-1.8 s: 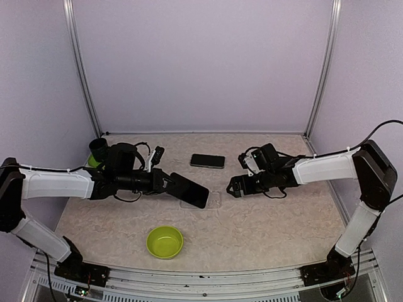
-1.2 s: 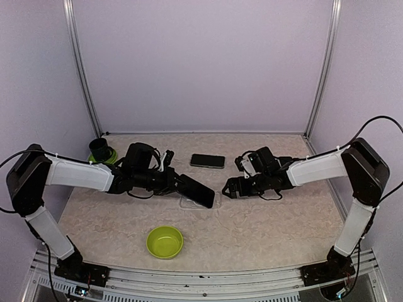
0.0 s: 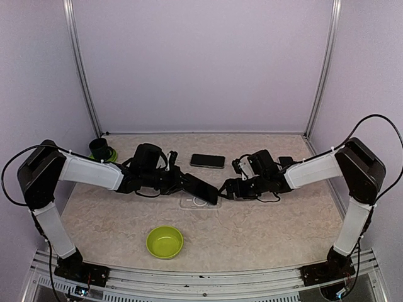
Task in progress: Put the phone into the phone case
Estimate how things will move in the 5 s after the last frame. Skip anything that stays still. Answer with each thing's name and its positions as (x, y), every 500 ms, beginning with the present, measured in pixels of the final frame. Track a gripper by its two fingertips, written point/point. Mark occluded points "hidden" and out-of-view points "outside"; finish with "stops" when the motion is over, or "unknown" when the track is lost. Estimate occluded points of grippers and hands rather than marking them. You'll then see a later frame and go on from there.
black phone: (200, 189) (201, 191) (203, 192) (203, 192) (204, 193) (204, 193) (205, 194) (206, 197) (207, 200) (209, 198) (210, 194)
clear phone case: (201, 200) (202, 201) (203, 201) (203, 201) (203, 200) (204, 200) (204, 200) (205, 201) (207, 205) (209, 205) (211, 204)
robot's left gripper: (191, 184)/(193, 183) (193, 187)/(194, 187) (194, 188)/(195, 187) (196, 189)/(197, 188) (195, 192)/(196, 190) (195, 192)/(196, 190) (195, 193)/(196, 191) (196, 197)/(196, 195) (197, 199)/(198, 198) (199, 193)/(199, 192) (199, 192)/(199, 191)
robot's right gripper: (218, 194)/(235, 194) (218, 194)/(235, 195) (210, 198)/(227, 198) (207, 198)/(223, 198) (207, 197)/(224, 198) (207, 197)/(224, 198) (207, 197)/(225, 197) (212, 196)/(228, 197) (217, 195)/(232, 197) (217, 195)/(231, 199) (214, 195)/(221, 199)

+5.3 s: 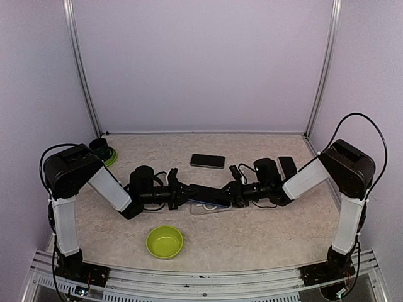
robot's left gripper: (198, 193)/(198, 192) (197, 192)/(197, 191) (197, 193)/(198, 191) (197, 192)/(197, 191) (197, 198)/(199, 192) (194, 197)/(199, 188) (185, 187)/(192, 180) (184, 183)/(191, 177) (185, 183)/(192, 178) (188, 182)/(192, 178) (189, 184)/(192, 180)
robot's right gripper: (214, 196)/(219, 200) (215, 194)/(218, 198) (216, 195)/(218, 198) (216, 195)/(218, 198) (213, 197)/(216, 199) (213, 197)/(214, 198) (214, 193)/(215, 194) (216, 191)/(216, 192) (217, 194)/(217, 194) (218, 192)/(218, 192) (221, 191)/(220, 191)

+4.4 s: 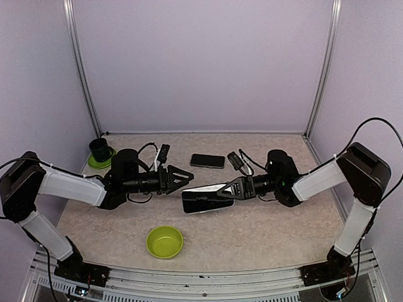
black phone: (208, 198) (209, 196) (211, 195) (212, 195) (212, 194) (212, 193) (213, 192) (212, 192) (213, 190) (213, 182) (214, 179)
clear phone case: (208, 199) (209, 198) (211, 196) (212, 196) (212, 195) (212, 194) (213, 193) (212, 192) (213, 191) (213, 182) (214, 180)
robot's left gripper: (188, 181)/(193, 177) (189, 183)/(192, 180) (191, 186)/(193, 183) (193, 185)/(193, 185) stops
robot's right gripper: (218, 193)/(218, 193) (220, 192)/(219, 192) (223, 189)/(222, 189) (223, 190)/(222, 190) (222, 190)/(222, 190) (223, 189)/(222, 189) (224, 186)/(223, 186) (223, 187)/(223, 188) (224, 186)/(223, 186) (224, 178)/(224, 178) (224, 176)/(224, 177)

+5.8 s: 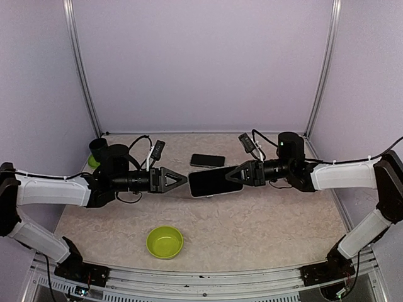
black phone: (215, 182) (223, 188) (219, 196) (214, 205) (211, 210) (211, 211) (206, 202) (193, 183) (191, 179) (189, 175) (185, 173)
clear phone case: (215, 182) (223, 188) (219, 196) (214, 205) (211, 210) (211, 211) (206, 202) (193, 183) (191, 179) (189, 175) (185, 173)
robot's left gripper: (181, 180)/(186, 179) (178, 162)/(186, 166) (188, 160)/(195, 170) (197, 179)/(204, 194) (204, 198)/(207, 211) (207, 208)/(207, 210) (207, 206)/(208, 208) (189, 181)/(190, 181) (186, 176)/(187, 177) (183, 174)/(184, 174) (181, 174)/(182, 174)
robot's right gripper: (226, 177)/(226, 177) (234, 183)/(234, 182) (231, 189)/(230, 188) (223, 201)/(223, 200) (221, 203)/(220, 202) (220, 204)/(219, 203) (219, 201)/(217, 194) (230, 181)/(231, 173) (229, 181)/(230, 174) (227, 183)/(228, 178) (225, 186)/(226, 181)

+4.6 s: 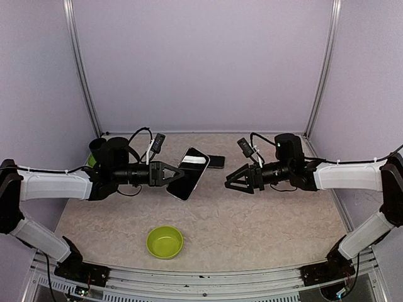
black phone: (188, 174) (184, 173) (181, 172) (179, 175) (179, 177) (178, 174) (183, 170) (186, 170) (208, 166) (233, 163) (244, 165)
clear phone case: (188, 174) (184, 173) (181, 172) (179, 175) (179, 177) (178, 174) (183, 170) (186, 170) (208, 166) (233, 163) (244, 165)
robot's left gripper: (182, 173)/(183, 173) (180, 172)/(180, 172) (175, 172)/(176, 172) (174, 174)/(175, 174) (169, 179)/(170, 179) (173, 175)/(173, 175) (178, 172)/(179, 172) (179, 169)/(180, 168) (155, 157)/(160, 155) (147, 162)/(156, 160) (146, 165)/(155, 163)
robot's right gripper: (226, 185)/(227, 179) (224, 187)/(226, 182) (223, 187)/(224, 183) (217, 181)/(218, 180) (213, 176)/(212, 174) (195, 188)/(190, 182) (190, 179)/(186, 175) (186, 175)/(185, 175) (208, 163)/(208, 163) (237, 170)/(238, 170) (244, 167)/(245, 168)

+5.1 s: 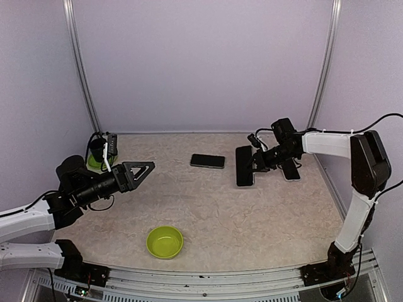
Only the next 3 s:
black phone: (244, 166) (251, 168) (251, 166) (251, 167) (253, 171) stops
clear phone case: (244, 166) (251, 168) (251, 166) (251, 167) (253, 171) stops
robot's left gripper: (145, 166)/(153, 164) (144, 167)/(152, 166) (144, 169)/(152, 167) (144, 169)/(153, 167) (145, 171)/(154, 169) (124, 157)/(142, 152) (101, 151)/(124, 148)
robot's right gripper: (246, 169)/(247, 169) (252, 171)/(253, 171) (253, 168)/(254, 169) (252, 167)/(256, 167) (256, 170)/(266, 169) (269, 160)/(288, 157) (275, 161)/(299, 155)

